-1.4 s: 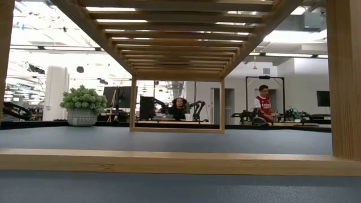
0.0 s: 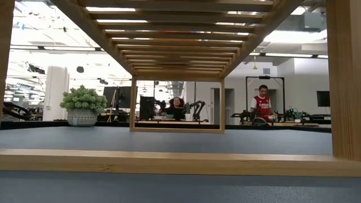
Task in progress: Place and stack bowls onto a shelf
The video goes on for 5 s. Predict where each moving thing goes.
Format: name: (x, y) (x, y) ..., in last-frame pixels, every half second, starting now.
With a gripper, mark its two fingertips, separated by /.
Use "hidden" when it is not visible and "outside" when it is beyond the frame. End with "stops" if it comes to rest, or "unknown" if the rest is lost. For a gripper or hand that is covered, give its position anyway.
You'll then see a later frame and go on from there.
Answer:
robot's left gripper: outside outside outside outside outside outside (7, 5)/outside (49, 30)/(29, 24) stops
robot's right gripper: outside outside outside outside outside (314, 26)/(312, 28) (300, 46)/(298, 48) (292, 53)/(290, 54) stops

